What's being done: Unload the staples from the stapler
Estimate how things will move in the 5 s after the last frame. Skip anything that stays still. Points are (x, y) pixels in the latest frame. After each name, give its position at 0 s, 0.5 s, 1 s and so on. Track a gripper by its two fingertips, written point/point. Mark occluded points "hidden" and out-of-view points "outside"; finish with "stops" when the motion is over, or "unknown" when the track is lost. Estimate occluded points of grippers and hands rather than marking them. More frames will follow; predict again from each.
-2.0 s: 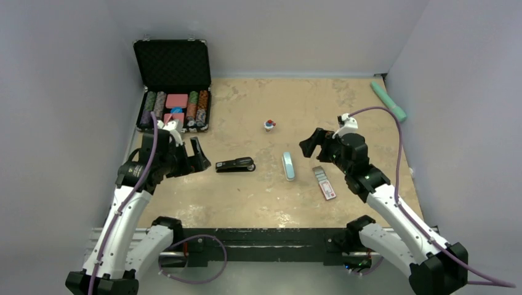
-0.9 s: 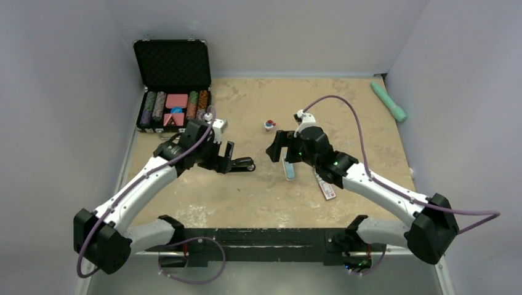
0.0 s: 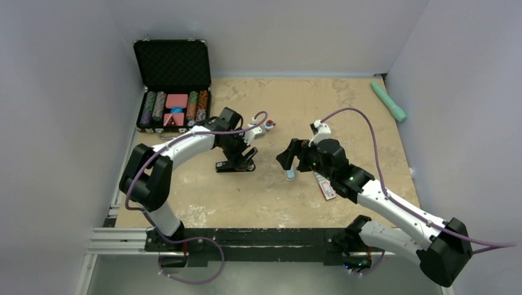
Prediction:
black stapler: (236, 165) (236, 165) (233, 171) (239, 157) (239, 160) (237, 165) (237, 165) (235, 152) (230, 142) (230, 144) (238, 152)
robot's left gripper: (238, 155)/(246, 169) (244, 158)/(249, 167) (243, 160)/(246, 166) (236, 146)/(240, 152) (230, 153)/(235, 158) (229, 155)/(234, 160) (228, 154)/(233, 159) (206, 138)/(212, 144) (187, 135)/(193, 140) (174, 137)/(180, 141) (142, 133)/(154, 134)
robot's right gripper: (277, 157)/(297, 156) (277, 158)/(296, 157) (277, 158)/(296, 156) (271, 159)/(287, 156) (256, 152)/(270, 152) (249, 149)/(259, 149) (249, 148)/(250, 148) (259, 130)/(259, 130) (270, 125)/(271, 125) (273, 131)/(273, 131) (278, 129)/(278, 129)

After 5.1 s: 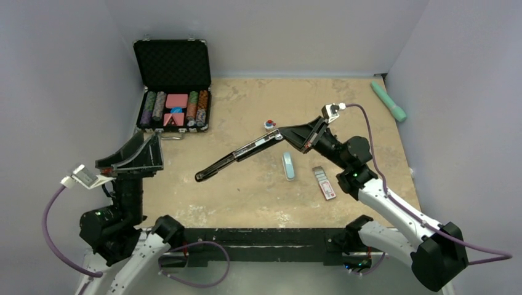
black stapler: (240, 155) (250, 158) (256, 154) (267, 137) (267, 139) hidden hidden (234, 155) (242, 158) (250, 158) (250, 150)
small silver staple strip: (261, 142) hidden hidden hidden hidden hidden (223, 167) (223, 167) hidden (223, 167) hidden
robot's left gripper: (141, 130)/(156, 130) (211, 120)/(229, 137) (231, 134)/(242, 144) (225, 150)/(235, 150) (235, 154)/(241, 152) (201, 166)/(207, 161) (190, 168)/(197, 164) (186, 167)/(193, 162) (190, 170)/(200, 165) (213, 180)/(221, 176) (223, 172)/(225, 171)
robot's right gripper: (278, 130)/(278, 130) (273, 133)/(273, 133) (274, 128)/(274, 128) (284, 115)/(285, 116) (269, 116)/(270, 116) (217, 127)/(218, 127) (231, 132)/(232, 131) (236, 121)/(237, 121) (243, 136)/(244, 136) (263, 128)/(264, 128) (269, 117)/(270, 116)

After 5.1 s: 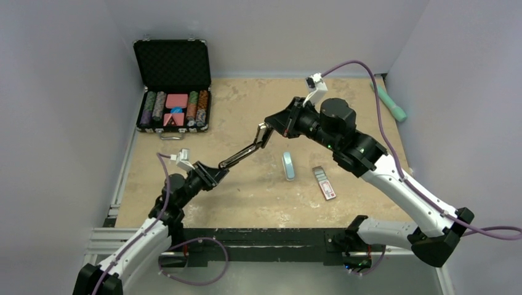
black stapler: (250, 147) (246, 148) (241, 154) (232, 149) (222, 141) (218, 140) (219, 144) (220, 147) stops
robot's left gripper: (225, 171)/(227, 169) (229, 159)/(230, 159) (224, 155)/(225, 155) (200, 154)/(206, 155) (186, 164)/(194, 166) (186, 164)/(194, 166) (186, 164)/(194, 167) (186, 164)/(194, 166) (181, 162)/(205, 169) stops
robot's right gripper: (267, 118)/(268, 118) (261, 123)/(262, 123) (244, 140)/(245, 140) (236, 137)/(237, 137) (229, 120)/(229, 120) (227, 126)/(227, 126) (229, 128)/(233, 130) (232, 121)/(241, 125) (233, 119)/(247, 121) (273, 136)/(289, 138) (280, 152)/(292, 152)

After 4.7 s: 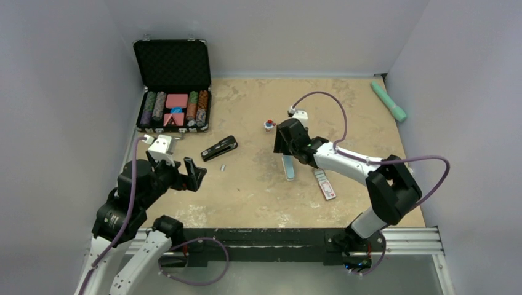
light blue stapler: (288, 166) (288, 166) (288, 167) (286, 168) (279, 169) (262, 171) (255, 177) (255, 183) stops
robot's left gripper: (181, 163)/(205, 169) (181, 163)/(205, 169) (181, 163)/(205, 169) (181, 163)/(205, 169) (181, 163)/(205, 169) (187, 164)/(210, 172) (204, 165)/(220, 178) (217, 162)/(227, 179) (231, 166)/(234, 183) (236, 165)/(237, 179) (239, 166)/(239, 178)
robot's right gripper: (277, 145)/(292, 146) (284, 154)/(291, 154) (278, 160)/(290, 159) (282, 161)/(289, 161) (275, 162)/(282, 161) (254, 167)/(258, 163) (248, 175)/(250, 169) (250, 183)/(250, 176) (252, 185)/(251, 178) (253, 184)/(251, 176) (250, 182)/(248, 174)

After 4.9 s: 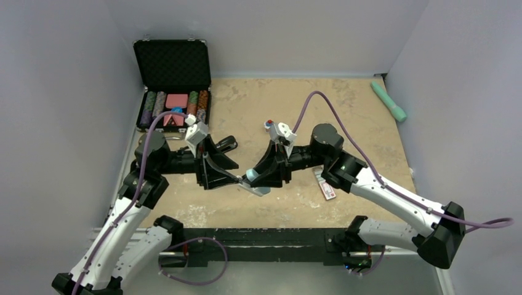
light blue stapler: (255, 183) (252, 180) (251, 177) (252, 170) (258, 154) (264, 142) (265, 157) (261, 164) (259, 164) (262, 165) (267, 149)
robot's left gripper: (238, 166)/(239, 178) (240, 170)/(240, 177) (239, 171)/(239, 176) (237, 168)/(238, 169) (238, 163)/(238, 163) (238, 176)/(238, 176) (224, 153)/(225, 153) (245, 161)/(246, 161) (254, 160)/(255, 159) (255, 167)/(256, 167) (260, 170)/(260, 170)
robot's right gripper: (251, 183)/(249, 175) (246, 180)/(244, 173) (242, 176)/(241, 170) (244, 163)/(244, 158) (256, 138)/(258, 139) (266, 122)/(270, 127) (262, 143)/(266, 146) (258, 153)/(263, 156) (255, 152)/(260, 155) (262, 147)/(267, 151) (267, 135)/(273, 138)

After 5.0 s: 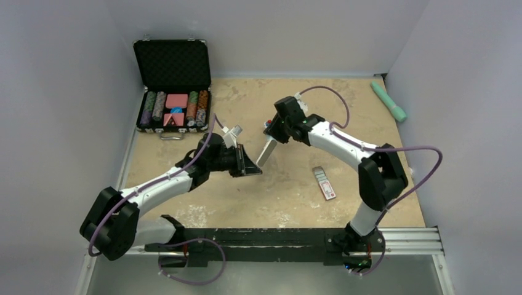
light blue stapler: (268, 147) (268, 142) (279, 151) stops
robot's left gripper: (261, 171)/(261, 171) (260, 173)/(261, 173) (244, 165)/(245, 165) (216, 174)/(229, 172) (215, 175)/(228, 174) (216, 174)/(229, 173) (218, 176)/(230, 175) (219, 177)/(230, 176) (218, 166)/(227, 166) stops
robot's right gripper: (266, 132)/(272, 136) (268, 133)/(274, 136) (279, 141)/(285, 143) (281, 141)/(287, 143) (266, 135)/(287, 141) (273, 129)/(295, 135) (303, 158)/(322, 167) (309, 162)/(323, 171) (309, 147)/(323, 156) (310, 142)/(325, 149) (310, 142)/(324, 149)

